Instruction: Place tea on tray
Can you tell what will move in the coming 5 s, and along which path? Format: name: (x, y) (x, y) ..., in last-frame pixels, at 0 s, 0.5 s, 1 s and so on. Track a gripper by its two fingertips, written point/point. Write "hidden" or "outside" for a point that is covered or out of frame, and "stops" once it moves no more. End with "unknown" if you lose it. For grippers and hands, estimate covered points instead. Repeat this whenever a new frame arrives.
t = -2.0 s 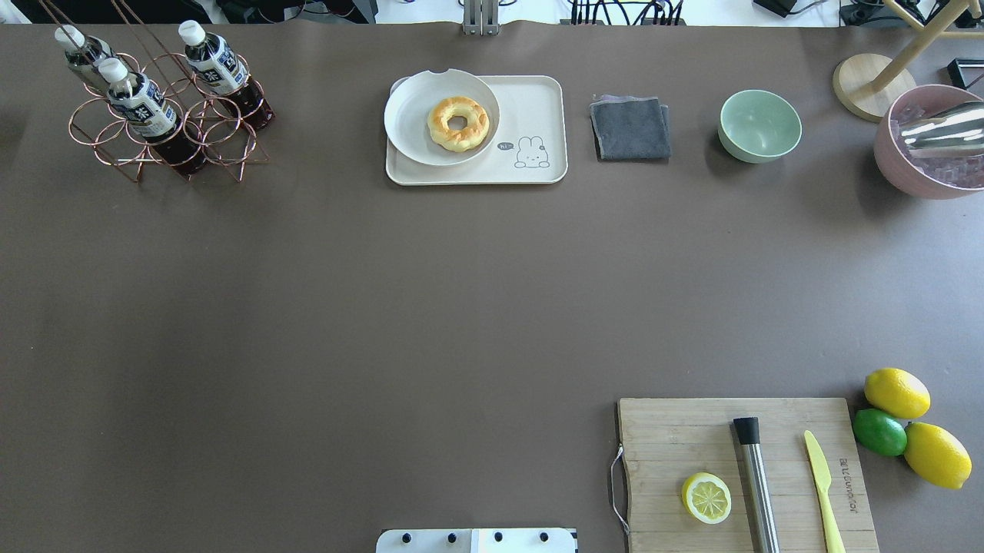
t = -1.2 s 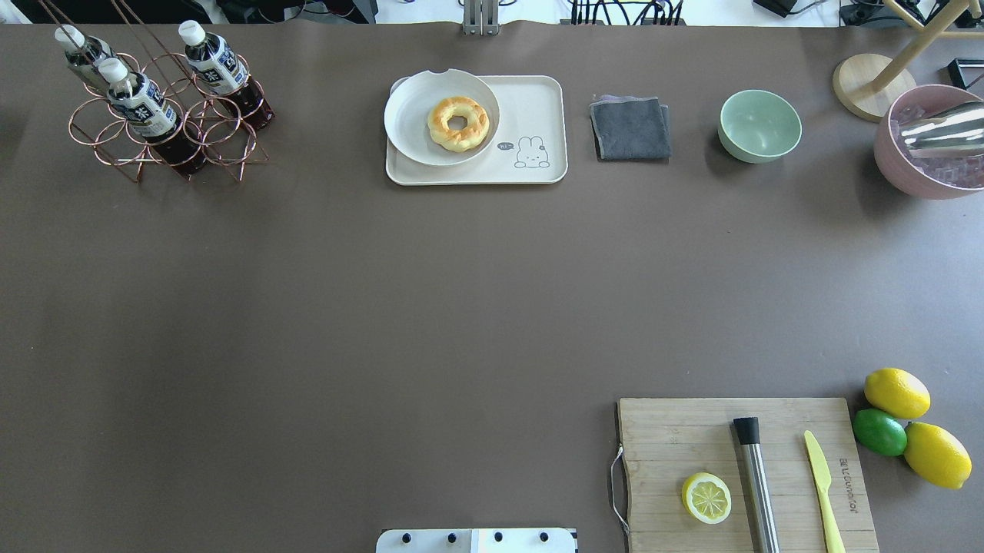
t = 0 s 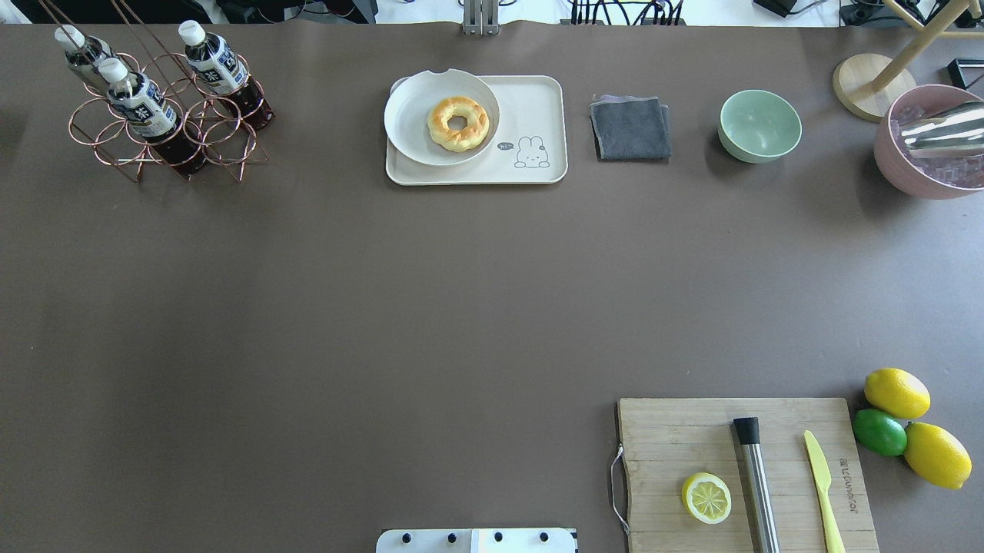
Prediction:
left gripper: outside outside outside outside outside outside outside outside (46, 60)/(45, 46) (71, 73)/(71, 59) (87, 84)/(88, 70)

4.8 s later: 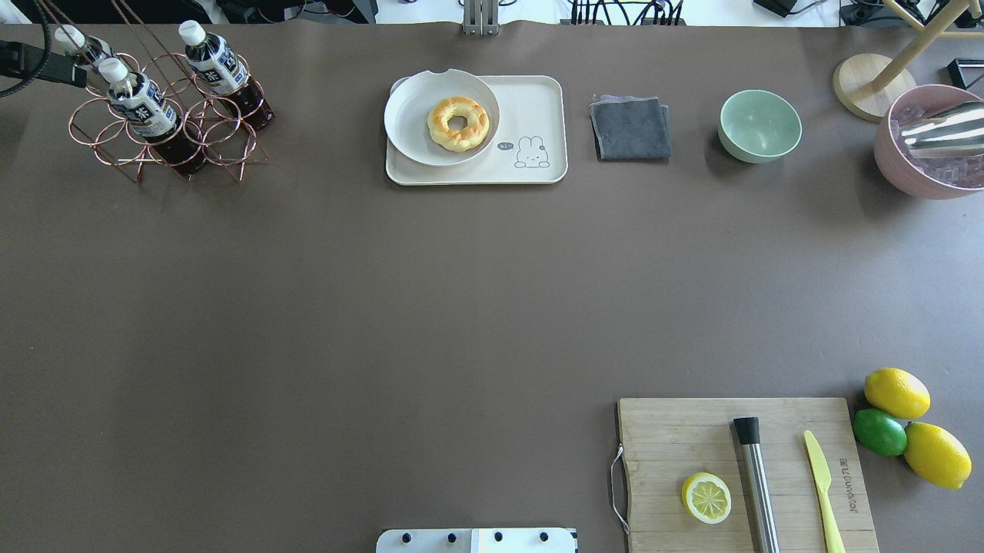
tea bottle with white cap: (155, 121) (155, 121) (155, 121) (155, 121) (155, 121) (155, 121) (155, 121) (155, 121) (152, 114) (148, 105) (142, 95)
left gripper: (85, 84)/(85, 71) (93, 84)/(95, 69) (123, 82)/(134, 64) (123, 87)/(134, 69) (122, 86)/(136, 68) (120, 84)/(139, 68) (117, 82)/(136, 68) (116, 81)/(133, 68) (109, 72)/(127, 59) (101, 59)/(120, 46) (93, 47)/(113, 35)

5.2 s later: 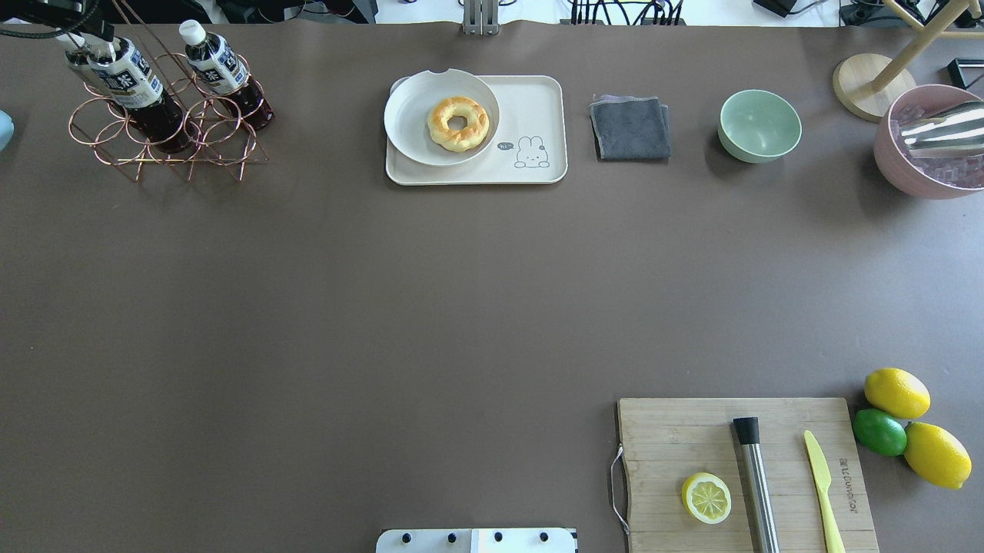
tea bottle with white cap: (138, 91) (80, 45) (201, 96) (335, 155) (437, 210) (477, 247) (489, 281) stops
left gripper: (89, 41)/(111, 31) outside outside (296, 104)/(321, 95) (416, 169)/(442, 164) (464, 208)/(491, 206) (477, 255)/(503, 255) (473, 257)/(506, 257) (462, 257)/(519, 257) (437, 220)/(503, 217) (341, 178)/(412, 175)

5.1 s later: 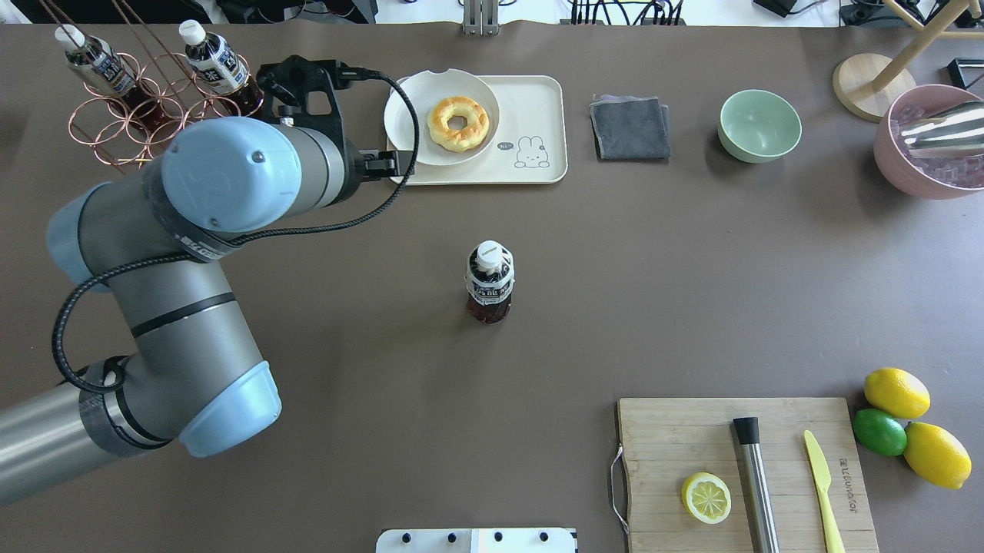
left gripper: (320, 169)/(391, 166) (150, 151)/(200, 149) (0, 135)/(32, 134) outside outside outside outside outside outside outside outside
right gripper: outside outside (820, 111)/(888, 121) (673, 128)/(745, 144) (578, 141)/(659, 161) (538, 168)/(620, 189) (482, 220)/(563, 240) (455, 249)/(535, 266) (454, 258)/(524, 270) (463, 260)/(517, 268) (470, 258)/(511, 266)

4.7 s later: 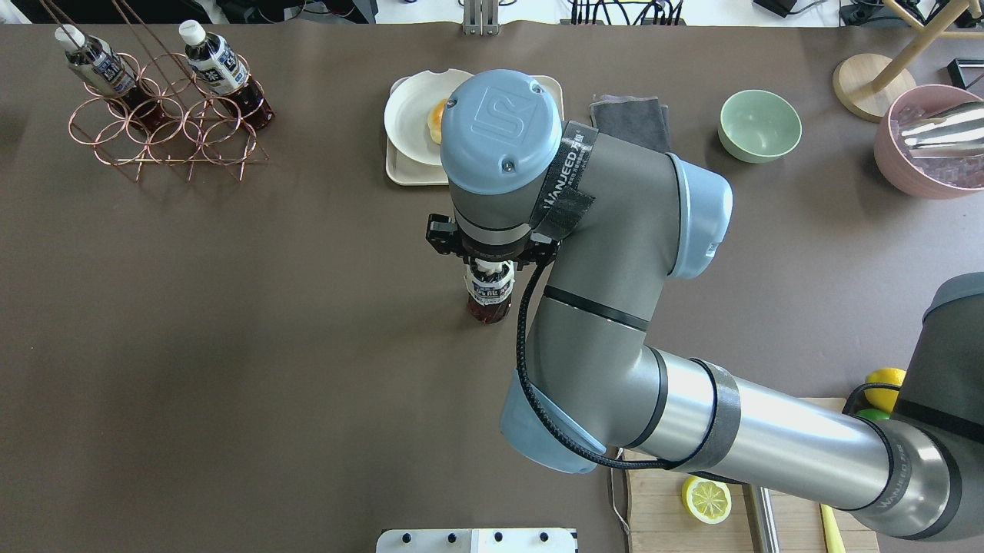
tea bottle with white cap: (489, 283) (489, 283) (493, 276) (515, 224) (534, 181) (543, 148) (543, 113) (541, 89) stops
right gripper: (467, 260)/(514, 267) (472, 258)/(510, 265) (481, 251)/(509, 255) (506, 189)/(536, 194) (527, 139)/(558, 145) (536, 103)/(566, 109) (535, 68)/(564, 74) (532, 45)/(561, 51) (529, 49)/(558, 55) (506, 45)/(580, 58) (555, 66)/(634, 78)

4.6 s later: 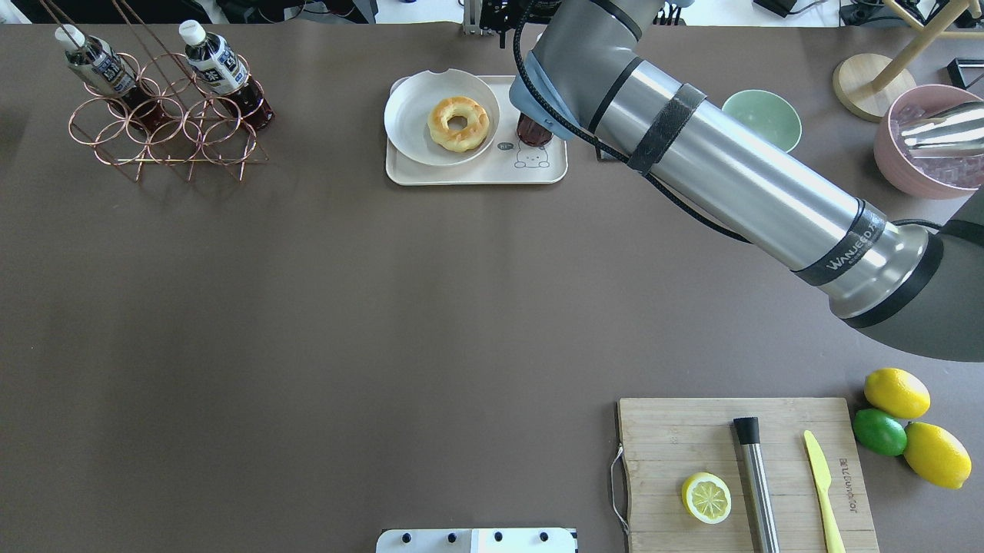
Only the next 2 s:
right gripper: (503, 45)/(583, 58) (563, 69)/(642, 81) (622, 93)/(701, 104) (688, 119)/(766, 129) (869, 177)/(934, 188)

